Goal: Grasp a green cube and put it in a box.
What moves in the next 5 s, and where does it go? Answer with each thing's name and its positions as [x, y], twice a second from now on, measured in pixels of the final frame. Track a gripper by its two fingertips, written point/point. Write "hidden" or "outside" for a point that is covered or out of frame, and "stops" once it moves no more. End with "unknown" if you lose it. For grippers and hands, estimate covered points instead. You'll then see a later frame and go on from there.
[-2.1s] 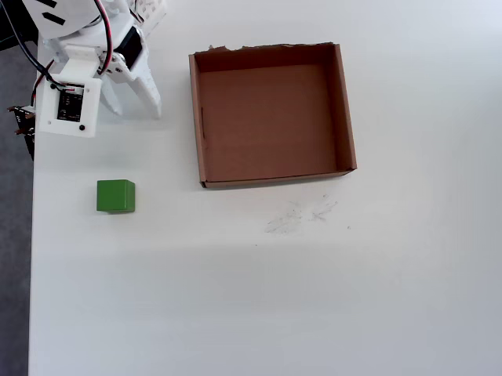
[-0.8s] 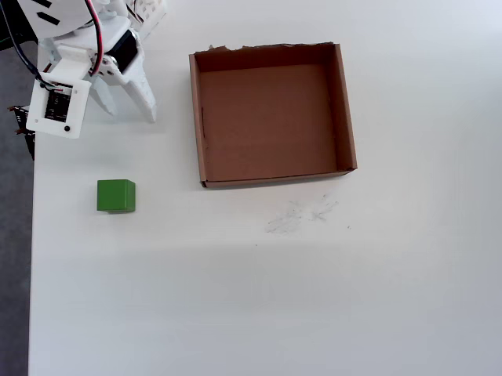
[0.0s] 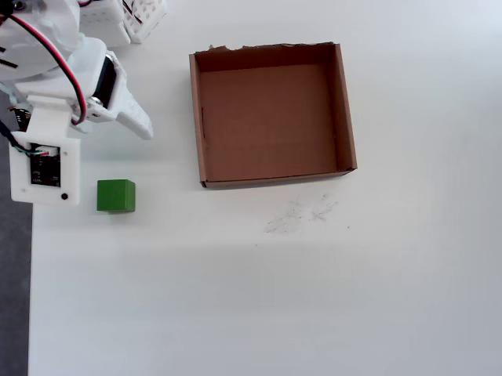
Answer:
green cube: [116, 196] [116, 196] [116, 196] [116, 196] [116, 196] [117, 196] [117, 196] [118, 196] [118, 195] [126, 192] [176, 169]
gripper: [92, 135]/[124, 140] [84, 187]/[114, 190] [91, 205]/[119, 207] [94, 211]/[119, 213] [98, 208]/[115, 209] [103, 205]/[115, 206] [99, 201]/[110, 202] [102, 209]/[121, 210] [104, 208]/[113, 208] [108, 203]/[117, 203] [146, 192]/[156, 192]

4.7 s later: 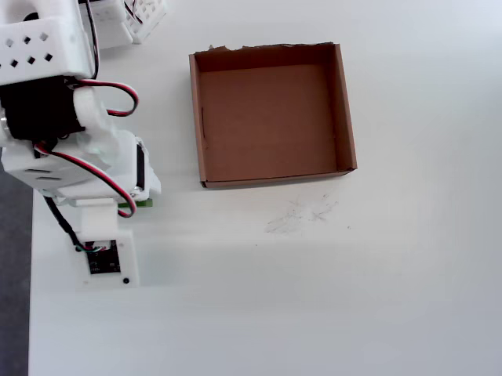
green cube: [132, 190] [206, 154] [240, 122] [259, 102] stops
gripper: [118, 203]/[128, 203] [183, 171]/[193, 171] [237, 126]/[246, 124] [239, 114]/[249, 111] [236, 113]/[254, 109] [227, 129]/[253, 126] [142, 159]/[160, 157] [114, 139]/[122, 138] [110, 121]/[116, 120] [107, 109]/[114, 108] [110, 106]/[119, 106]

